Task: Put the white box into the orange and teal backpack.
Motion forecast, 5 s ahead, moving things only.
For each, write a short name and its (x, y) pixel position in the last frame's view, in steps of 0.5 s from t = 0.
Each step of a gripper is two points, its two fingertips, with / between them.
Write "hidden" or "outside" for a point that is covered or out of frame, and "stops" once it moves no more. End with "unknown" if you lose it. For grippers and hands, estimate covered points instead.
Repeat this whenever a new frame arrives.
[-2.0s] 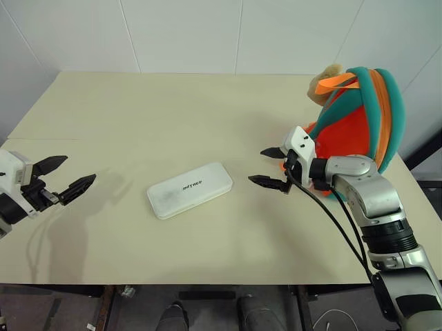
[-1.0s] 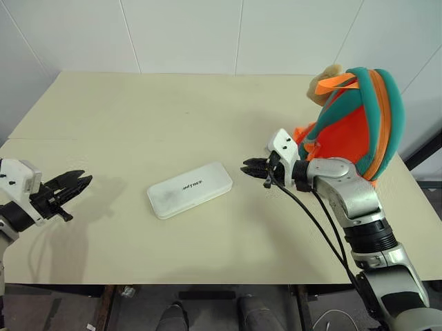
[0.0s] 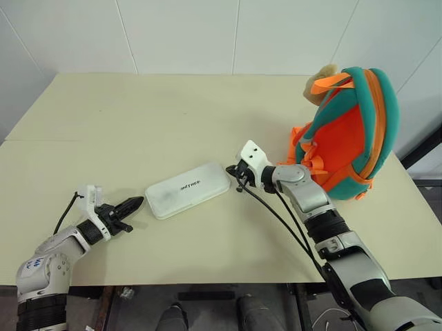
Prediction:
white box: (190, 190) (189, 190) (191, 201) (199, 217) (209, 221) stops
left gripper: (143, 197)/(144, 199) (145, 192)/(146, 194) (148, 203)/(150, 205) (154, 217)/(155, 219) (161, 228)/(162, 230) (162, 232)/(164, 234) (145, 216)/(152, 221) (153, 219)/(158, 217) (161, 223)/(165, 213) (170, 223)/(175, 211) (176, 220)/(182, 213)
right gripper: (227, 168)/(226, 170) (226, 170)/(225, 171) (232, 188)/(231, 190) (244, 210)/(244, 212) (253, 210)/(252, 212) (256, 211)/(256, 213) (264, 192)/(260, 210) (262, 191)/(258, 211) (259, 189)/(255, 213) (257, 188)/(253, 213) (256, 189)/(252, 214)

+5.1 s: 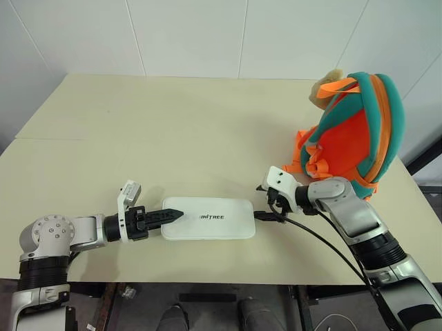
white box: (209, 219) (209, 221) (201, 202) (200, 195) (201, 196) (199, 195) (188, 186) (163, 163) (134, 141) (128, 130) (126, 119)
orange and teal backpack: (352, 133) (352, 133) (355, 133) (358, 131) (355, 129) (349, 126) (335, 121) (306, 119) (274, 127) (268, 138) (272, 148)
tan plush zipper charm: (326, 86) (326, 86) (329, 86) (334, 85) (335, 84) (330, 83) (325, 82) hidden (210, 105) (201, 128) (206, 152)
left gripper: (177, 219)/(184, 213) (178, 221)/(184, 218) (172, 201)/(178, 199) (172, 195)/(178, 192) (173, 195)/(178, 193) (171, 195)/(176, 192) (162, 187)/(167, 184) (139, 165)/(144, 162) (112, 144)/(116, 142) (105, 137)/(109, 134) (102, 131)/(106, 127)
right gripper: (256, 189)/(251, 214) (274, 161)/(256, 178) (297, 155)/(275, 166) (316, 136)/(292, 145) (328, 121)/(302, 129) (329, 100)/(301, 110) (309, 82)/(284, 91) (264, 86)/(248, 94) (226, 112)/(218, 119) (227, 142)/(224, 148) (240, 180)/(241, 186)

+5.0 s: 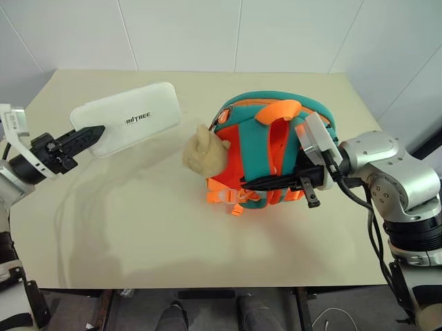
white box: (126, 119) (122, 114) (124, 115) (137, 119) (152, 121) (163, 121) (175, 125) (193, 148) (243, 150) hidden hidden
orange and teal backpack: (272, 148) (269, 141) (271, 153) (273, 151) (274, 152) (278, 157) (281, 157) (280, 158) (278, 152) stops
tan plush zipper charm: (206, 152) (211, 143) (209, 166) (218, 162) (224, 163) (221, 172) (222, 171) (211, 166) (205, 159) (208, 160) (209, 157)
left gripper: (102, 131)/(106, 127) (89, 130)/(93, 127) (86, 132)/(90, 128) (98, 131)/(103, 129) (113, 127)/(119, 127) (123, 123)/(129, 125) (130, 125)/(137, 128) (153, 137)/(160, 149) (211, 134)/(214, 147) (211, 134)/(217, 150) (200, 130)/(209, 152)
right gripper: (240, 180)/(241, 186) (244, 157)/(244, 163) (251, 187)/(252, 194) (254, 185)/(255, 193) (255, 187)/(256, 194) (257, 195)/(259, 201) (260, 190)/(263, 197) (258, 191)/(261, 198) (251, 186)/(253, 192) (248, 186)/(250, 192) (246, 185)/(248, 191)

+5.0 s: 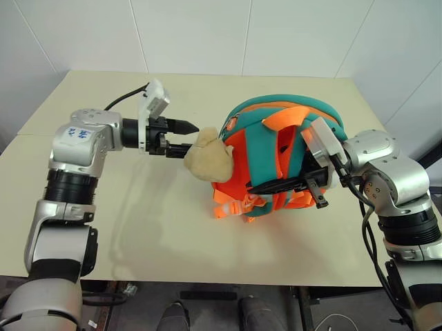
orange and teal backpack: (279, 152) (280, 152) (280, 152) (281, 152) (279, 150) (277, 150) (275, 150) (273, 151) (268, 151) (263, 150) (264, 152)
tan plush zipper charm: (209, 157) (211, 157) (214, 156) (217, 155) (220, 159) (222, 147) (220, 146) (214, 147) (189, 140) (182, 153) (191, 169)
left gripper: (200, 130)/(209, 152) (205, 132)/(212, 152) (219, 140)/(223, 152) (233, 148)/(234, 153) (224, 139)/(227, 150) (208, 143)/(217, 172) (205, 136)/(222, 161) (202, 146)/(210, 157) (178, 139)/(184, 149) (173, 152)/(178, 160) (182, 167)/(186, 174)
right gripper: (246, 185)/(248, 191) (245, 184)/(247, 190) (244, 182)/(245, 188) (242, 181)/(244, 187) (241, 179)/(242, 185) (240, 178)/(241, 185) (238, 178)/(239, 184) (236, 176)/(237, 182) (232, 174)/(232, 180) (228, 176)/(229, 182) (228, 175)/(229, 182)

